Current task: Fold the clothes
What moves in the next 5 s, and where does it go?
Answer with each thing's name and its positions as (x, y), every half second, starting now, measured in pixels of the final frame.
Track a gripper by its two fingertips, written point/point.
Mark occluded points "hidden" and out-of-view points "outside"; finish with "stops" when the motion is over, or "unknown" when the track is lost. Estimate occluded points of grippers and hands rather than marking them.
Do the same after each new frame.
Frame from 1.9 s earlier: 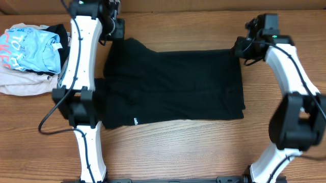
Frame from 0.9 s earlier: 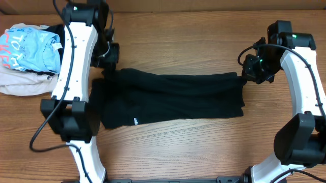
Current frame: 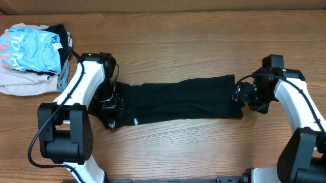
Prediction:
black T-shirt: (165, 101) (165, 101) (165, 101) (182, 100) (187, 99) (181, 99) (176, 100) (176, 100) (176, 100) (177, 100) (167, 102)
robot's left gripper: (99, 116)/(122, 114) (96, 87)/(121, 84) (89, 58)/(117, 54) (87, 58)/(115, 54) (83, 57)/(111, 53) (83, 55)/(111, 51) (93, 62)/(120, 59) (114, 92)/(135, 94) (122, 98)/(134, 101) (133, 101)/(134, 101) (113, 104)/(113, 104)
robot's right gripper: (231, 97)/(251, 107) (228, 92)/(247, 100) (228, 96)/(240, 100) (247, 96)/(247, 96) (257, 84)/(257, 84) (201, 86)/(202, 86) (179, 86)/(200, 89) (214, 72)/(236, 78) stops

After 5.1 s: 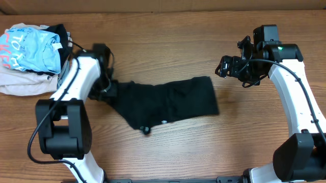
black T-shirt: (164, 102) (145, 99) (167, 99) (170, 99) (174, 99) (175, 100) (174, 99) (159, 93) (160, 93) (162, 93) (151, 76)
robot's left gripper: (106, 99)/(106, 99) (99, 80)/(99, 80) (169, 75)/(169, 75) (203, 90)/(203, 90) (197, 88)/(217, 102) (192, 88)/(210, 104) (177, 97)/(191, 115) (160, 88)/(172, 108) (169, 98)/(177, 112) (172, 100)/(173, 101) (160, 76)/(161, 76)
robot's right gripper: (216, 73)/(239, 78) (217, 72)/(240, 77) (234, 66)/(256, 76) (260, 59)/(281, 73) (263, 58)/(284, 73) stops

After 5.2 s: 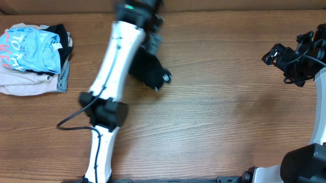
black T-shirt: (146, 67) (60, 52) (31, 56) (23, 56) (22, 51) stops
robot's left gripper: (143, 50)/(144, 50) (39, 27)/(40, 26) (6, 40)/(8, 39) (10, 33)/(12, 32) (13, 23)/(40, 14) (0, 25)/(33, 14) outside/(32, 19) stops
robot's right gripper: (263, 59)/(284, 74) (262, 60)/(284, 75) (262, 60)/(284, 75) (263, 60)/(284, 74) (263, 60)/(284, 74) (263, 61)/(283, 74) (281, 63)/(311, 75) (285, 74)/(318, 86) (252, 74)/(282, 74) (235, 103)/(261, 100) (232, 104)/(257, 102)

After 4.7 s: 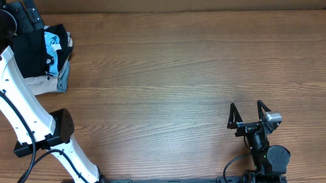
robot's left gripper: outside/(33, 19) outside/(33, 19) (1, 31)/(37, 19) (112, 18)/(146, 25) (144, 57)/(174, 73) (100, 65)/(130, 69) (93, 98)/(122, 103) (87, 108)/(114, 109) (84, 108)/(112, 108) stops

